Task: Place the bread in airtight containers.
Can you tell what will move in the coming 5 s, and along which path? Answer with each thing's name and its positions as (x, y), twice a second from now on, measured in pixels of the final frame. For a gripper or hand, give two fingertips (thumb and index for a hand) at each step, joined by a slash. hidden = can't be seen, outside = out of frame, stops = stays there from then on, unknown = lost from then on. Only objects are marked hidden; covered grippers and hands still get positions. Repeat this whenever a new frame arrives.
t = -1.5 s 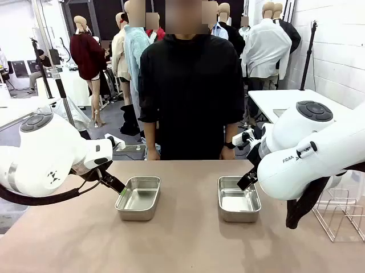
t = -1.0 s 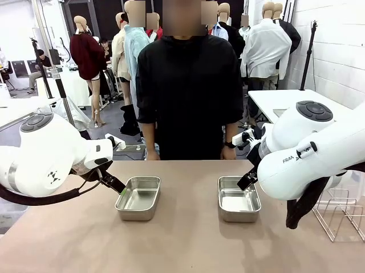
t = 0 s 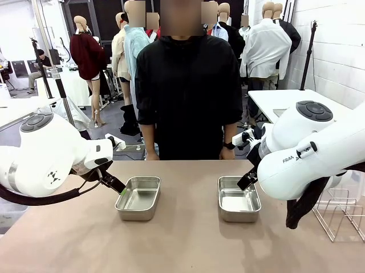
golden croissant: hidden hidden hidden (307, 115) (307, 115) (307, 115) (302, 102) (256, 103) (196, 114) (185, 117) (183, 120)
golden croissant: hidden hidden hidden (306, 112) (306, 112) (306, 112) (302, 98) (268, 99) (223, 113) (214, 118) (212, 121)
metal mesh tray: (309, 119) (309, 119) (309, 119) (309, 119) (309, 119) (309, 119) (303, 105) (261, 105) (209, 116) (199, 120) (198, 122)
metal tongs: hidden hidden hidden (311, 124) (311, 124) (311, 124) (306, 110) (243, 107) (170, 112) (158, 114) (156, 116)
hand on the left: (159, 163)/(155, 169) (159, 163)/(155, 170) (160, 164)/(156, 170) (166, 163)/(162, 169) (236, 138)/(235, 144) (292, 124)/(293, 129) (298, 113)/(297, 118) (233, 109)/(229, 115) (164, 110)/(156, 114) (154, 111)/(145, 114) (152, 113)/(143, 116)
hand on the right: (220, 161)/(224, 168) (219, 161)/(223, 168) (219, 161)/(223, 167) (219, 158)/(224, 162) (248, 114)/(253, 118) (277, 108)/(281, 108) (284, 93)/(285, 95) (273, 94)/(275, 96) (252, 108)/(257, 110) (247, 113)/(253, 116) (244, 115)/(250, 119)
robot's left gripper: (123, 193)/(106, 182) (124, 192)/(106, 181) (117, 160)/(103, 155) (90, 147)/(81, 144) stops
robot's right gripper: (259, 176)/(241, 189) (259, 173)/(240, 186) (283, 141)/(262, 149) (309, 135)/(289, 139) (309, 131)/(290, 134) stops

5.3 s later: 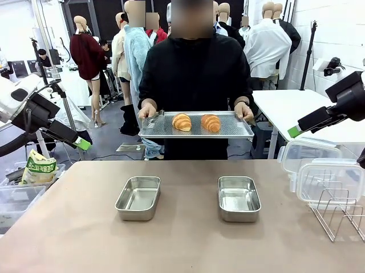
golden croissant: (181, 122) (177, 122) stops
golden croissant: (210, 123) (205, 122) (204, 122) stops
metal mesh tray: (196, 125) (192, 124) (191, 123) stops
hand on the left: (151, 116)/(141, 119) (145, 115)/(137, 120) stops
hand on the right: (241, 117)/(248, 121) (233, 117)/(238, 120) stops
robot's left gripper: (88, 148)/(79, 146) (99, 156)/(88, 155) (124, 169)/(106, 170) (121, 186)/(99, 182) (122, 191)/(101, 187) (123, 194)/(102, 191) (129, 197)/(107, 194) (130, 201)/(109, 198) (127, 203)/(113, 201) (121, 203)/(118, 202) (119, 202)/(118, 202)
robot's right gripper: (310, 131)/(290, 134) (303, 136)/(283, 139) (277, 151)/(253, 155) (278, 172)/(252, 177) (277, 188)/(252, 192) (275, 191)/(250, 194) (269, 197)/(243, 197) (269, 200)/(243, 200) (266, 203)/(249, 203) (259, 204)/(257, 204) (258, 204)/(257, 204)

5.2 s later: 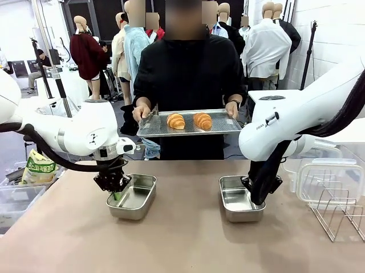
stainless steel container: (132, 197) (131, 180) (131, 163) (130, 150) stops
stainless steel container: (242, 199) (244, 181) (246, 163) (248, 147) stops
golden croissant: (176, 121) (176, 121) (176, 121) (176, 122) (177, 123) (177, 124) (176, 126) (181, 114) (216, 117) (242, 138) (245, 147)
golden croissant: (202, 121) (203, 121) (203, 121) (203, 121) (204, 122) (204, 123) (204, 123) (206, 124) (209, 126) (211, 127) (212, 126)
metal mesh tray: (189, 123) (189, 123) (189, 123) (190, 123) (190, 125) (190, 126) (191, 127) (193, 128) (196, 130) stops
metal tongs: (150, 117) (150, 117) (150, 117) (150, 118) (152, 119) (154, 118) (163, 116) (169, 109) (201, 104) (230, 115) (213, 100)
hand on the left: (144, 117)/(137, 121) (144, 117)/(137, 121) (144, 117)/(137, 121) (144, 117)/(138, 121) (149, 118)/(140, 121) (160, 117)/(146, 119) (164, 110)/(154, 116) (167, 102)/(159, 110) (197, 89)/(189, 97) (226, 95)/(216, 103) (206, 86)/(196, 95)
robot's left gripper: (118, 199)/(117, 199) (114, 179)/(113, 179) (116, 161)/(115, 161) (116, 157)/(115, 158) stops
robot's right gripper: (258, 202)/(257, 202) (263, 178)/(261, 178) (267, 152)/(266, 152) stops

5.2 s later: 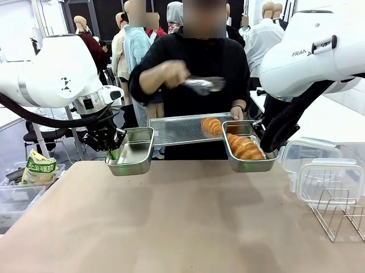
stainless steel container: (249, 146) (249, 146) (249, 146) (249, 146) (249, 146) (250, 149) (254, 167) (254, 187) (254, 193) (254, 200) (254, 205)
golden croissant: (245, 147) (245, 147) (245, 147) (245, 147) (245, 147) (246, 150) (250, 168) (249, 189) (250, 195) (250, 201) (249, 205)
golden croissant: (212, 126) (213, 124) (213, 123) (210, 123) (204, 122) (198, 120) stops
metal mesh tray: (198, 129) (199, 127) (199, 125) (196, 125) (191, 124) (186, 122) stops
metal tongs: (198, 84) (167, 117) (165, 115) (162, 116) (158, 115) (154, 112) stops
hand on the left: (188, 76)/(178, 84) (168, 113)/(146, 120) (169, 112)/(150, 122) (165, 113)/(149, 121) (160, 112)/(146, 121) (157, 108)/(143, 118) (156, 107)/(143, 117) stops
hand on the right: (236, 119)/(241, 121) (239, 118)/(245, 120) (241, 117)/(247, 120) (238, 117)/(244, 119) (232, 116)/(238, 119) (226, 114)/(232, 118) stops
robot's right gripper: (267, 151)/(266, 151) (267, 151)/(266, 151) (267, 151)/(266, 151) (267, 151)/(266, 151) (267, 151)/(266, 151) (267, 151)/(266, 151) (273, 172)/(271, 172) (270, 192)/(269, 192) (271, 197)/(269, 197) (271, 207)/(270, 207) (271, 208)/(269, 208)

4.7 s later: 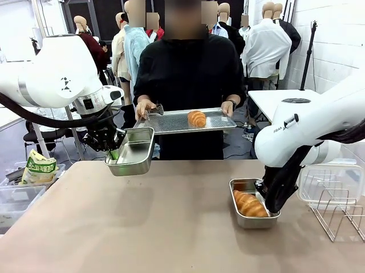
golden croissant: (197, 119) (196, 120) (196, 120) (196, 120) (196, 120) (196, 121) (196, 122) (193, 125) (171, 94) (153, 124) (135, 154)
metal mesh tray: (184, 121) (184, 122) (184, 122) (184, 122) (184, 122) (184, 123) (184, 124) (183, 130) (191, 131) (194, 131) (197, 130)
metal tongs: (152, 110) (151, 111) (151, 111) (151, 111) (151, 111) (151, 111) (150, 111) (181, 115) (159, 93) (149, 97) (140, 100)
hand on the left: (155, 106)/(142, 117) (154, 107)/(142, 117) (154, 107)/(141, 117) (154, 107)/(141, 117) (154, 107)/(141, 117) (154, 107)/(141, 117) (153, 107)/(141, 118) (178, 107)/(169, 114) (163, 86)/(152, 94) (154, 88)/(141, 94) (145, 90)/(129, 93)
hand on the right: (225, 113)/(230, 117) (224, 114)/(230, 117) (224, 114)/(230, 118) (224, 114)/(230, 118) (224, 114)/(230, 118) (224, 115)/(230, 118) (225, 115)/(230, 119) (218, 117)/(224, 119) (226, 118)/(231, 120) (229, 117)/(234, 120) (232, 117)/(237, 119)
robot's right gripper: (271, 208)/(270, 208) (271, 209)/(269, 209) (277, 207)/(263, 206) (285, 197)/(257, 195) (285, 200)/(258, 199) (286, 199)/(258, 197) (286, 199)/(258, 197) (295, 188)/(266, 186) (305, 140)/(274, 138) (301, 139)/(270, 138) (302, 136)/(271, 135)

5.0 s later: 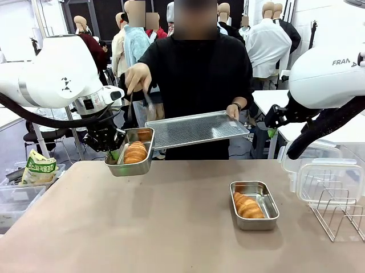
stainless steel container: (130, 152) (130, 152) (131, 153) (131, 153) (131, 162) (132, 172) (136, 184) (140, 196) (141, 199) stops
golden croissant: (135, 154) (135, 154) (135, 155) (135, 155) (135, 163) (136, 173) (140, 185) (144, 198) (144, 201) stops
metal mesh tray: (197, 130) (200, 129) (202, 126) (198, 126) (193, 124) (190, 123) stops
metal tongs: (140, 100) (166, 122) (171, 121) (167, 121) (163, 120) (161, 119) stops
hand on the left: (145, 90)/(129, 93) (167, 117)/(139, 121) (169, 114)/(153, 120) (167, 115)/(149, 120) (155, 117)/(144, 122) (147, 119)/(141, 123) stops
hand on the right: (232, 117)/(237, 119) (237, 117)/(243, 120) (242, 117)/(248, 121) (238, 117)/(244, 120) (235, 116)/(241, 119) (232, 116)/(238, 119) stops
robot's left gripper: (116, 159)/(115, 159) (116, 159)/(115, 159) (116, 160)/(115, 160) (116, 159)/(115, 159) (116, 161)/(115, 161) (118, 183)/(117, 183) (125, 199)/(124, 199) (126, 204)/(125, 204) (127, 206)/(122, 206) (133, 201)/(116, 202) (136, 195)/(111, 197)

